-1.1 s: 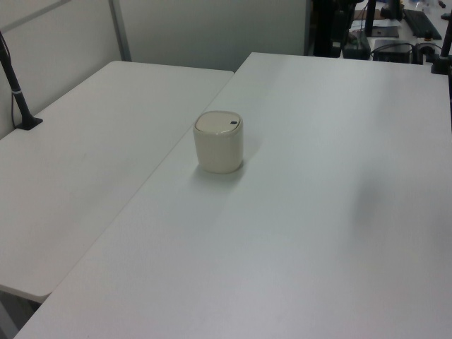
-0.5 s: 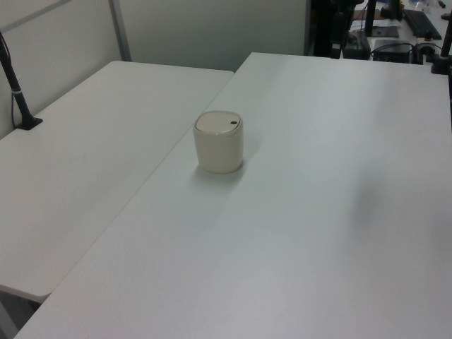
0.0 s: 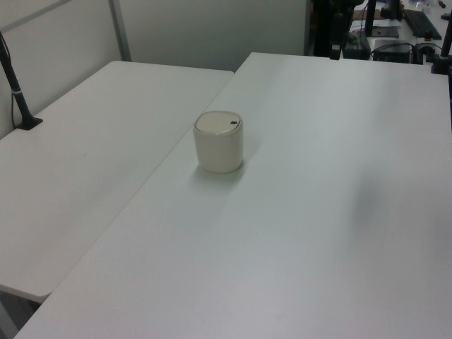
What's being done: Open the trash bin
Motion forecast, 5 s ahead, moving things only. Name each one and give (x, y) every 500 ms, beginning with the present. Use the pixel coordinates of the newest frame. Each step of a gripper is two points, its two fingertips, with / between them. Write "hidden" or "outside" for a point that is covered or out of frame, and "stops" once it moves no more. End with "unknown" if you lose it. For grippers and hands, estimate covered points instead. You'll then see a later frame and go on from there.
gripper: (341, 48)/(335, 59) (338, 50)/(338, 62) (323, 64)/(324, 73) (276, 83)/(276, 83) (243, 108)/(243, 108) (230, 117)/(230, 117) (229, 121)/(229, 121) (229, 121)/(229, 121) (228, 114)/(228, 114) (249, 75)/(247, 76) (303, 59)/(285, 66)

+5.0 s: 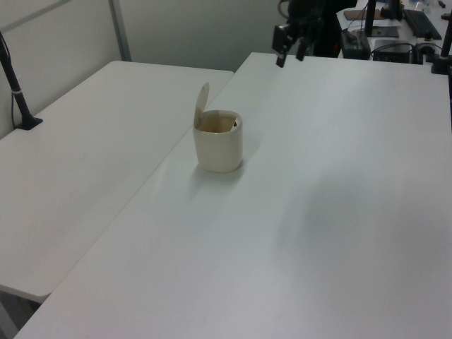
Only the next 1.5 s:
gripper: (301, 60)/(283, 66) (341, 44)/(326, 55) (347, 38)/(339, 50) (346, 39)/(338, 52)

